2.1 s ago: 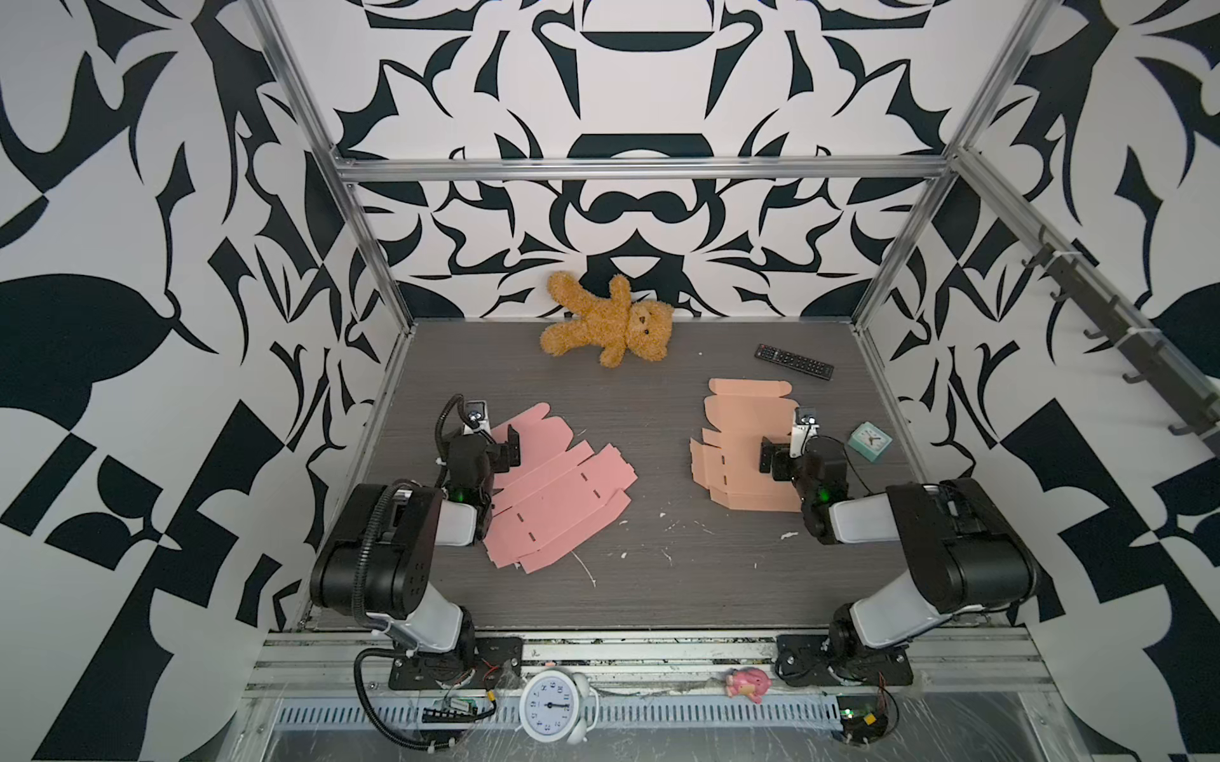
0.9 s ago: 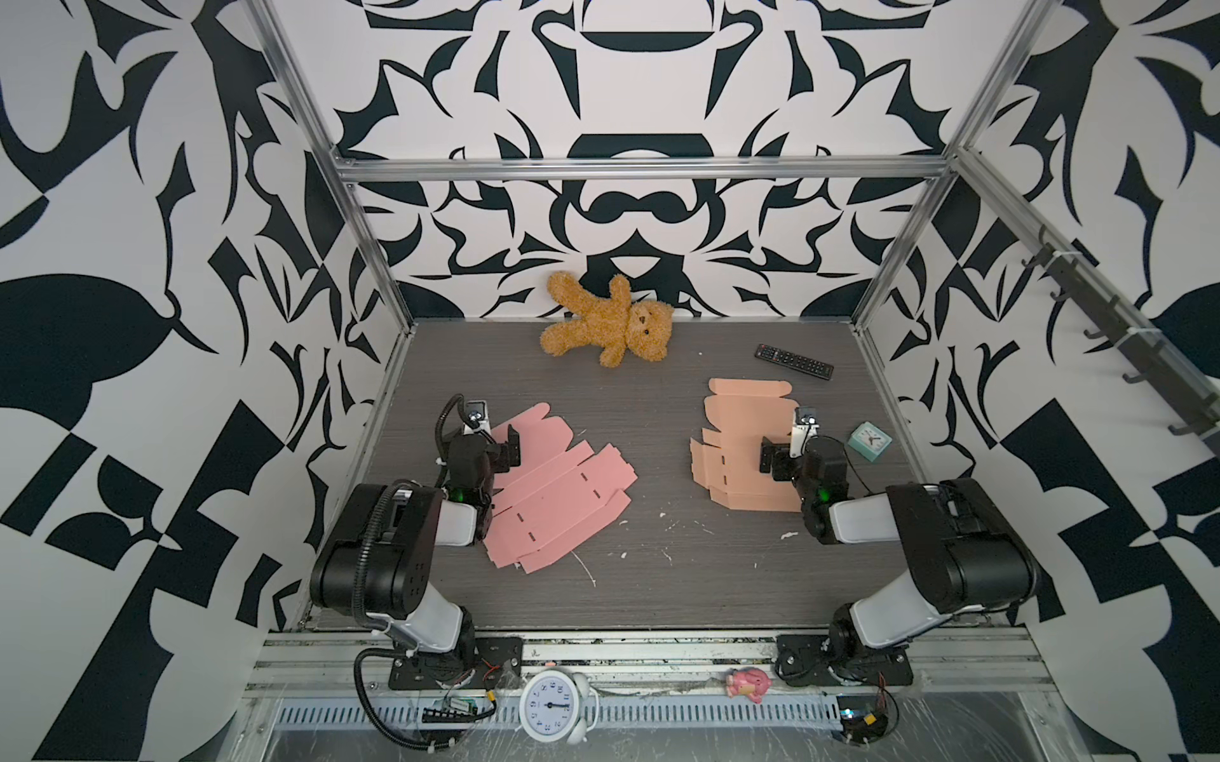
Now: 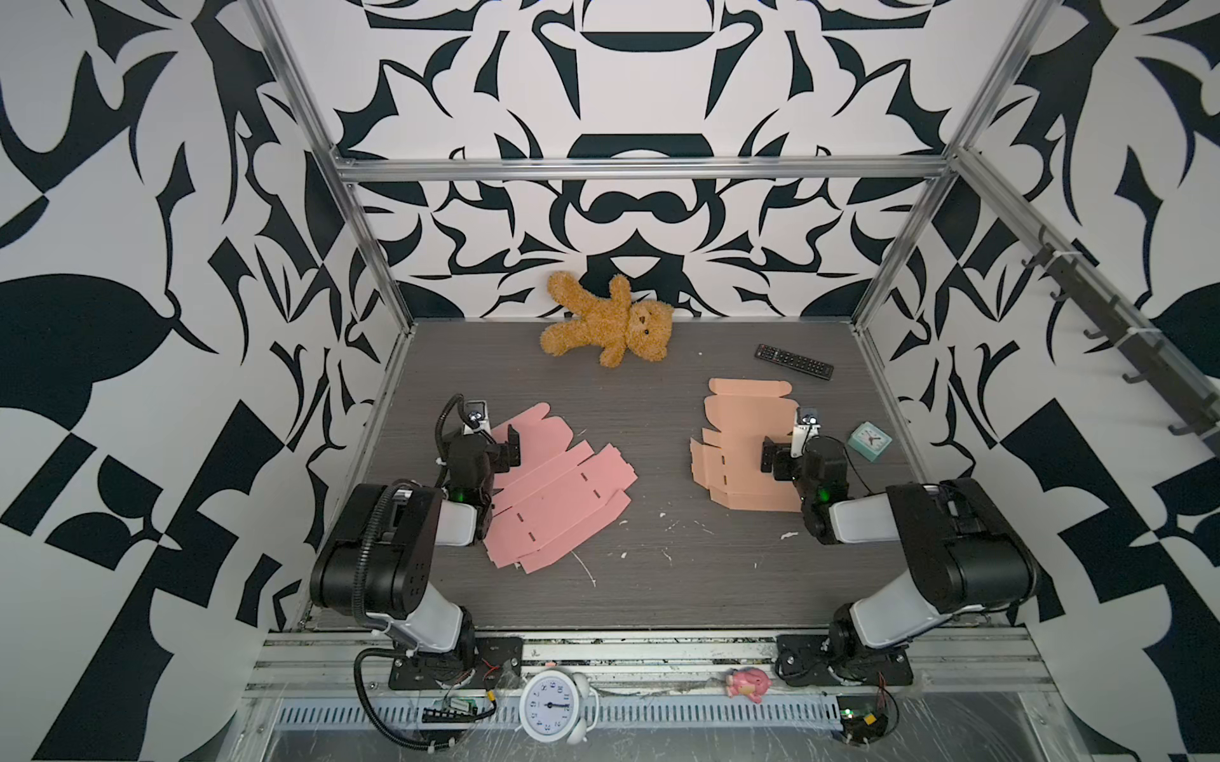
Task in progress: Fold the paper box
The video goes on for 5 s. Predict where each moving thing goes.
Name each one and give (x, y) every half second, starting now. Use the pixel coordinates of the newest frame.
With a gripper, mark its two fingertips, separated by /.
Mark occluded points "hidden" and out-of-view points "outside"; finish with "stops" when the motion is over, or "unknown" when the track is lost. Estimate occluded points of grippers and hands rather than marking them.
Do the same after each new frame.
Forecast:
robot's left gripper: (459, 430)/(507, 427) (459, 430)/(507, 427) (455, 423)/(504, 420) (484, 410)/(530, 407) (545, 447)/(581, 439) (538, 452)/(576, 437) (535, 459)/(565, 438) (538, 463)/(568, 442) (543, 458)/(571, 438) stops
robot's right gripper: (767, 439)/(813, 439) (768, 439)/(814, 439) (778, 426)/(827, 427) (758, 402)/(806, 411) (674, 452)/(722, 450) (620, 488)/(666, 483) (618, 503)/(655, 502) (609, 517)/(639, 515) (611, 512)/(638, 514) (618, 505)/(640, 508) (615, 506)/(630, 508)

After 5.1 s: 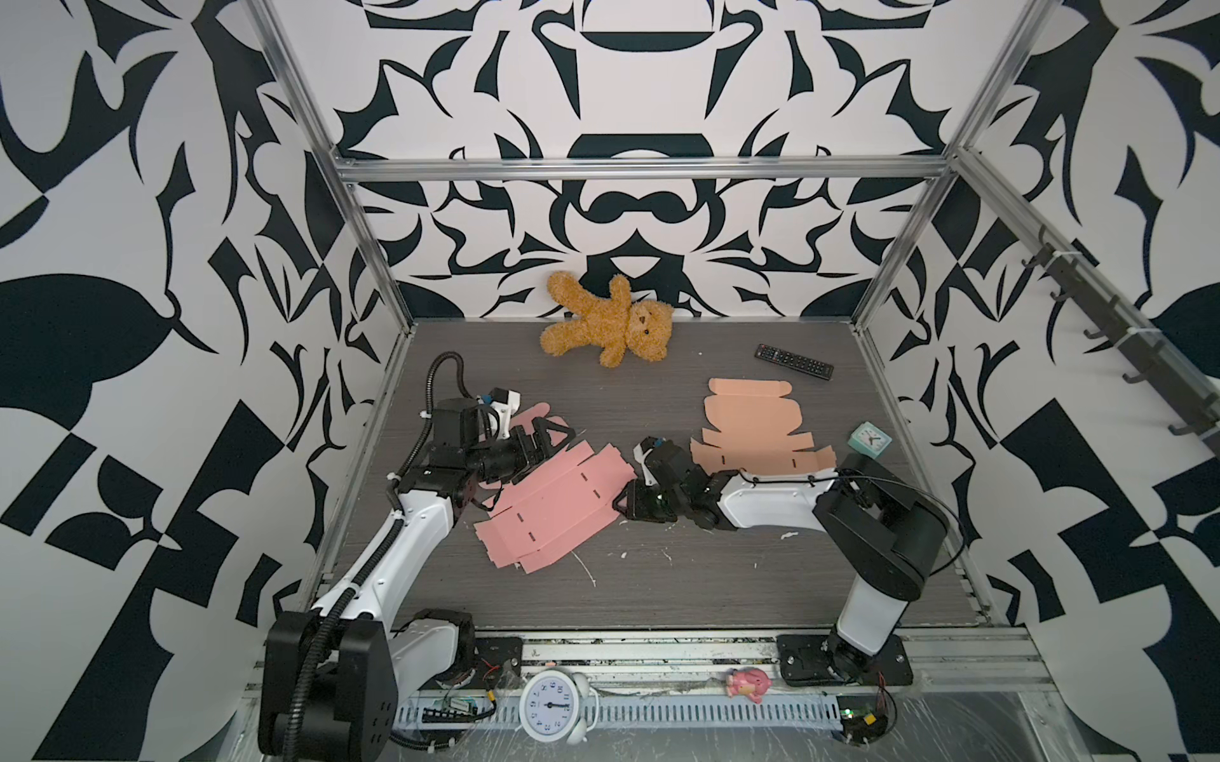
robot's right gripper: (614, 505)/(627, 507) (616, 508)/(623, 508) (619, 507)/(622, 507) (624, 504)/(624, 504) (630, 483)/(630, 483) (633, 479)/(643, 475) (634, 508)/(651, 507) (637, 510)/(652, 515) (627, 506)/(636, 511) (613, 498)/(621, 502) (609, 496)/(612, 498)

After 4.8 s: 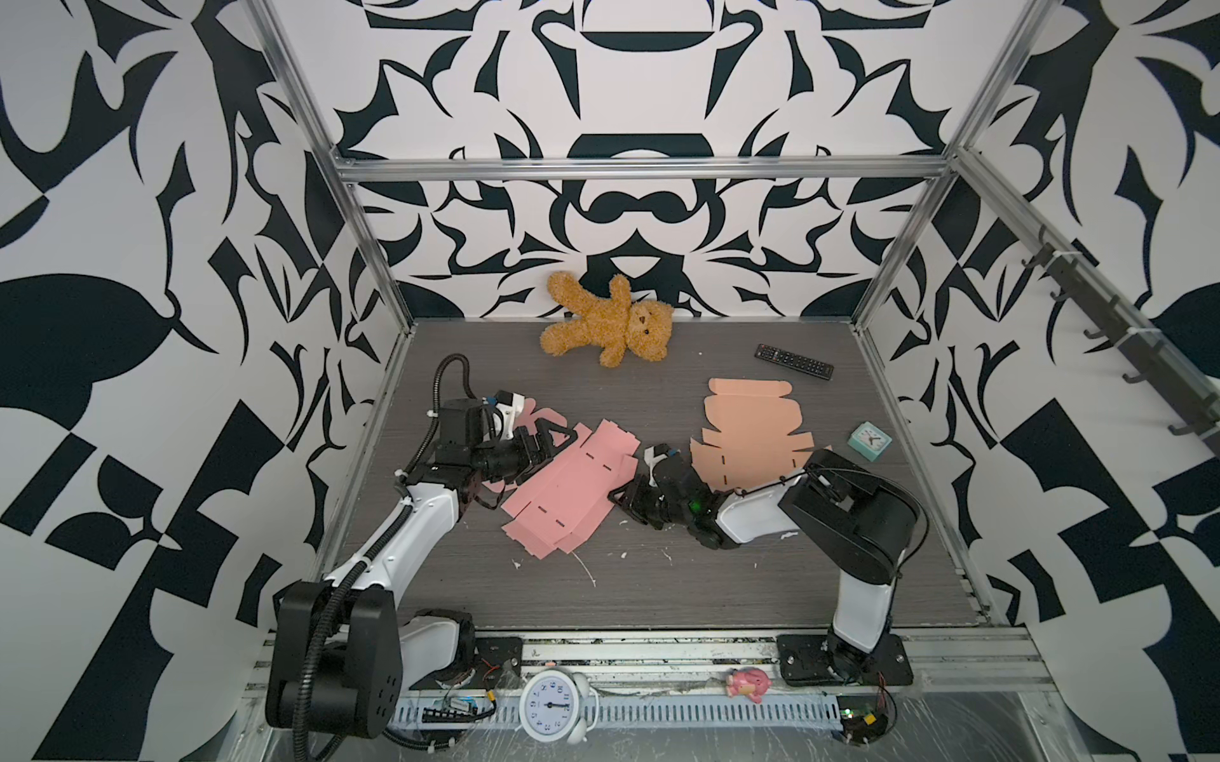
pink paper box: (562, 478) (567, 483) (572, 488) (584, 489) (592, 490) (593, 491) (593, 491) (593, 491) (593, 490) (593, 490) (608, 484)
robot's right gripper: (610, 496)/(614, 500) (611, 497)/(612, 499) (633, 499)/(634, 499) (654, 473)/(656, 473) (651, 476)/(660, 479) (655, 490)/(674, 495) (655, 495)/(672, 503) (652, 487)/(666, 494) (646, 486)/(653, 490) (653, 487)/(655, 487) (668, 461)/(669, 461)

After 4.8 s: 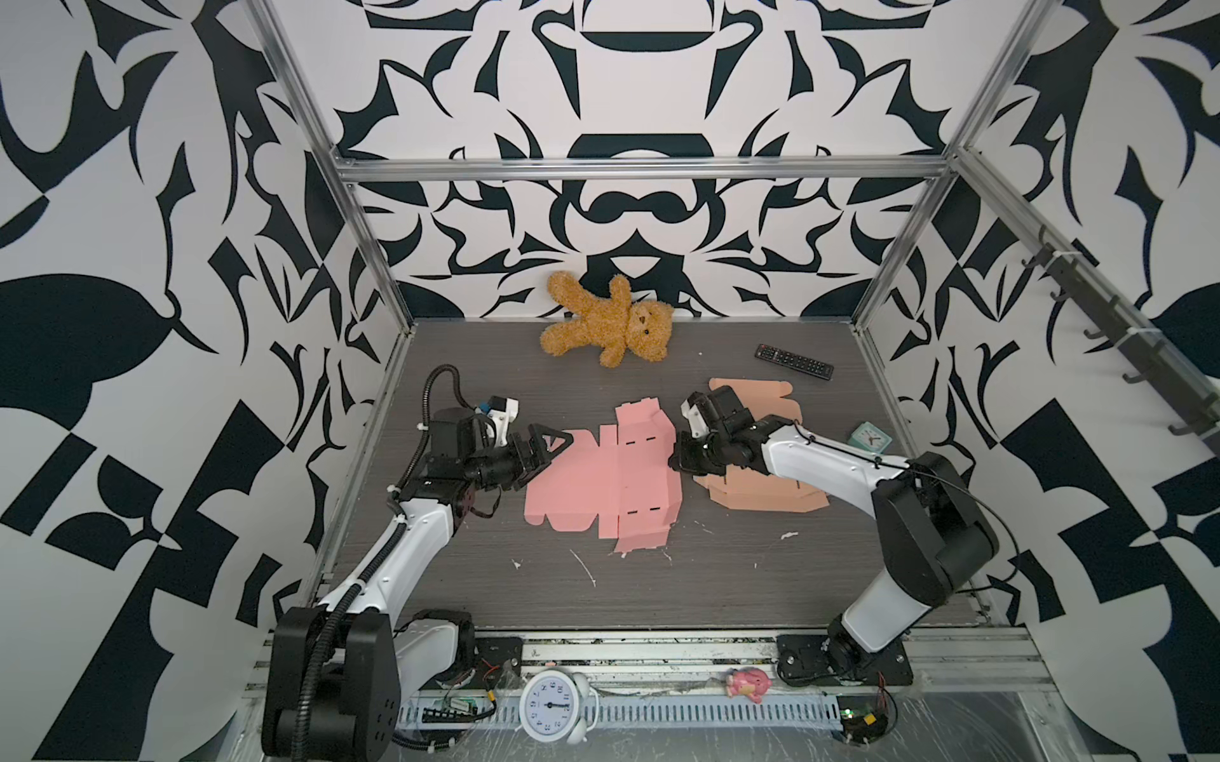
pink paper box: (610, 478) (603, 495) (599, 507) (599, 507) (600, 500) (605, 498) stops
robot's left gripper: (549, 459)/(571, 438) (549, 459)/(571, 439) (549, 460)/(571, 440) (549, 460)/(571, 439) (553, 461)/(568, 447) (573, 453)/(574, 452) (576, 444)/(577, 444) (588, 447)/(588, 447) (589, 451)/(589, 451) (592, 459)/(593, 459) (597, 472)/(597, 472)
robot's right gripper: (669, 464)/(669, 464) (667, 480)/(668, 480) (660, 485)/(668, 484) (659, 488)/(664, 488) (661, 467)/(661, 467) stops

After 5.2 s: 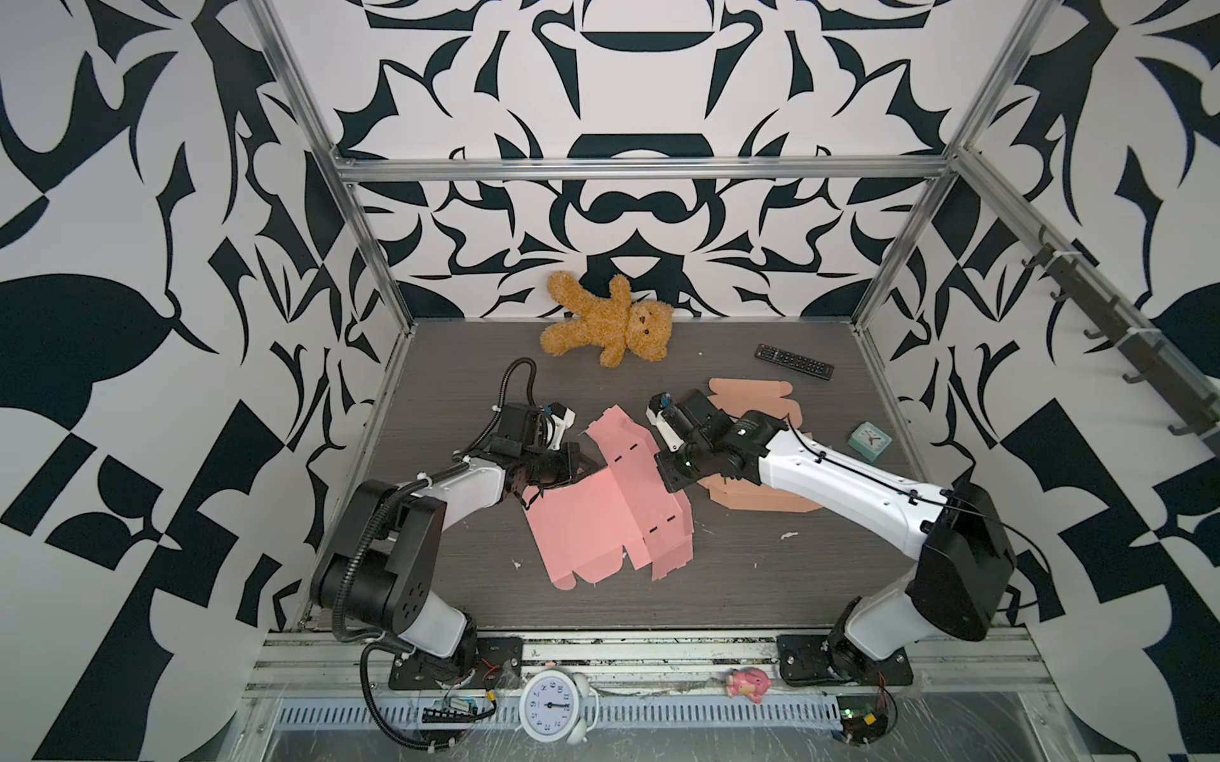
robot's left gripper: (597, 468)/(597, 468) (599, 433)/(600, 433) (612, 424)/(613, 424) (616, 437)/(617, 437) (622, 449)/(623, 449) (596, 437)/(596, 437) (551, 419)/(553, 417) (554, 432)/(558, 429) (568, 447)/(571, 445) (573, 459)/(577, 456) (566, 483)/(574, 479)
robot's right gripper: (664, 468)/(664, 468) (662, 472)/(662, 472) (659, 474)/(659, 474) (659, 473)/(659, 473) (656, 472)/(656, 472) (667, 458)/(667, 458) (640, 453)/(640, 453) (630, 453)/(630, 453) (631, 446)/(631, 446) (625, 453)/(625, 453) (624, 457)/(624, 457)

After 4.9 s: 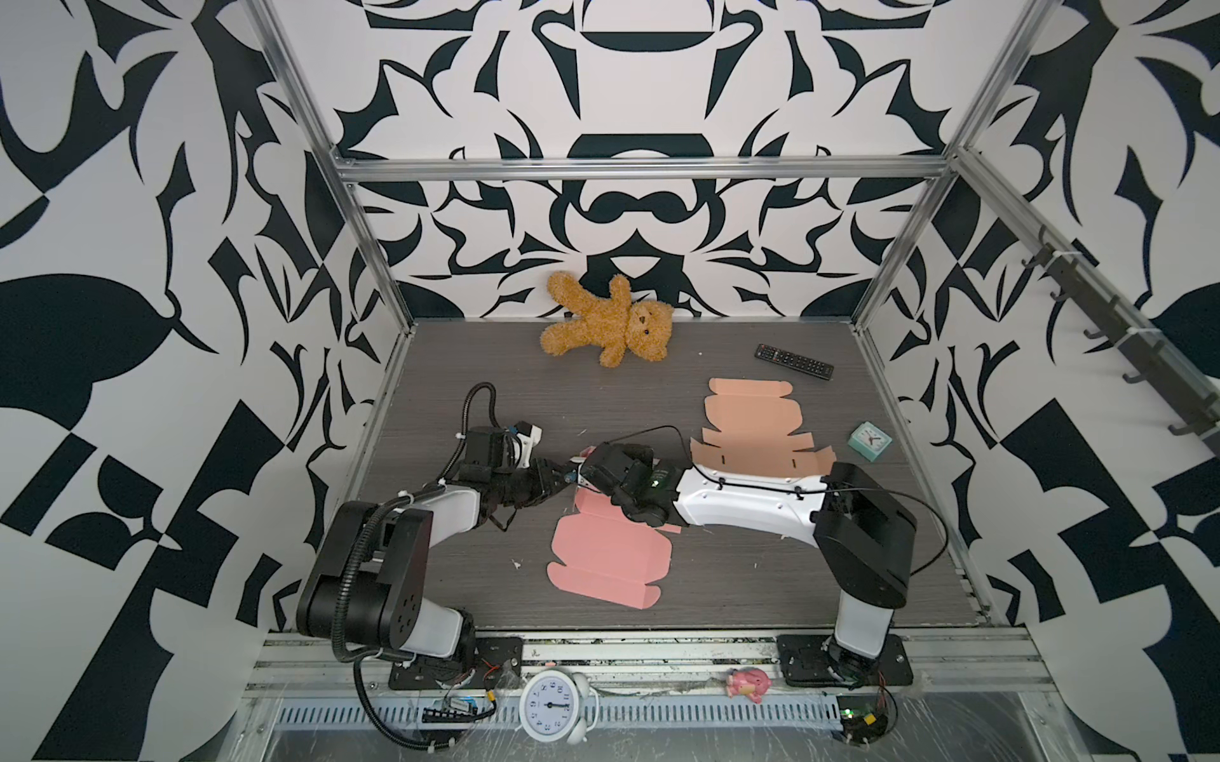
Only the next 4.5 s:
robot's left gripper: (567, 481)/(575, 476) (562, 480)/(572, 476) (569, 496)/(582, 493) (568, 497)/(584, 494) (565, 500)/(585, 498) (570, 499)/(592, 498) (570, 497)/(592, 496) (584, 503)/(606, 509) (586, 493)/(606, 502) (587, 488)/(606, 498)

